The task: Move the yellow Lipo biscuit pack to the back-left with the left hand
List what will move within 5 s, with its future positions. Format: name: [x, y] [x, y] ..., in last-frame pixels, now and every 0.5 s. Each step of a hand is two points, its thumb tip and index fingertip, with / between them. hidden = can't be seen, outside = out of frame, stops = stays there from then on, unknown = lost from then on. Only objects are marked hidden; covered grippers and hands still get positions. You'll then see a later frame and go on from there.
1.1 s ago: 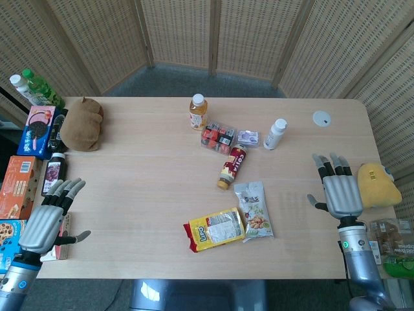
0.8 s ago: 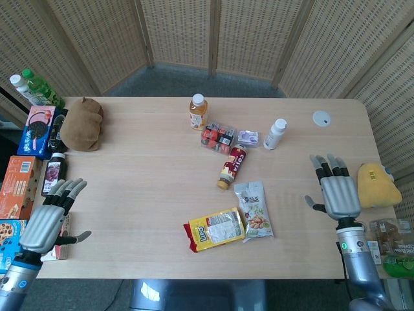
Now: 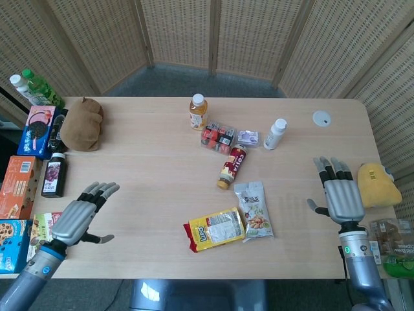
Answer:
yellow Lipo biscuit pack: [215, 229] [215, 229] [215, 229] [215, 229] [215, 229] [213, 228] [211, 225] [211, 225] [207, 223] [191, 207] [171, 174]
left robot hand: [114, 236]/[119, 186] [150, 242]/[160, 194] [177, 246]/[188, 201] [195, 250]/[204, 206] [204, 250]/[211, 208] [202, 246]/[207, 204] [193, 236]/[197, 195] [203, 244]/[210, 203] [201, 239]/[209, 204] [185, 223]/[190, 191] [165, 194]/[168, 156]

